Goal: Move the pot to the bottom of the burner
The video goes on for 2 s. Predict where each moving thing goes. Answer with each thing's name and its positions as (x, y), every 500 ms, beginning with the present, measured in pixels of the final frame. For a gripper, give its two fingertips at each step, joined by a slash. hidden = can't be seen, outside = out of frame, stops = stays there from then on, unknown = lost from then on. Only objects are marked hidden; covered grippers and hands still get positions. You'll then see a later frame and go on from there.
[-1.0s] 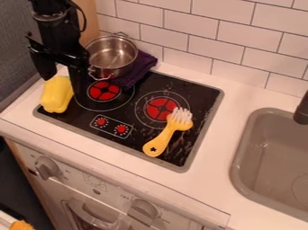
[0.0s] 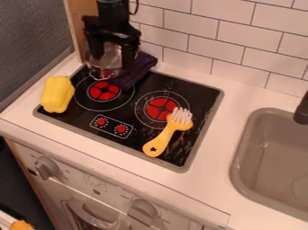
small steel pot: (110, 57) (109, 57) (105, 60) (94, 78) (81, 107)
black robot gripper: (98, 59)/(128, 70) (111, 66)/(130, 75) (120, 66)/(128, 71) (113, 84)/(119, 88) (100, 116)/(106, 121)

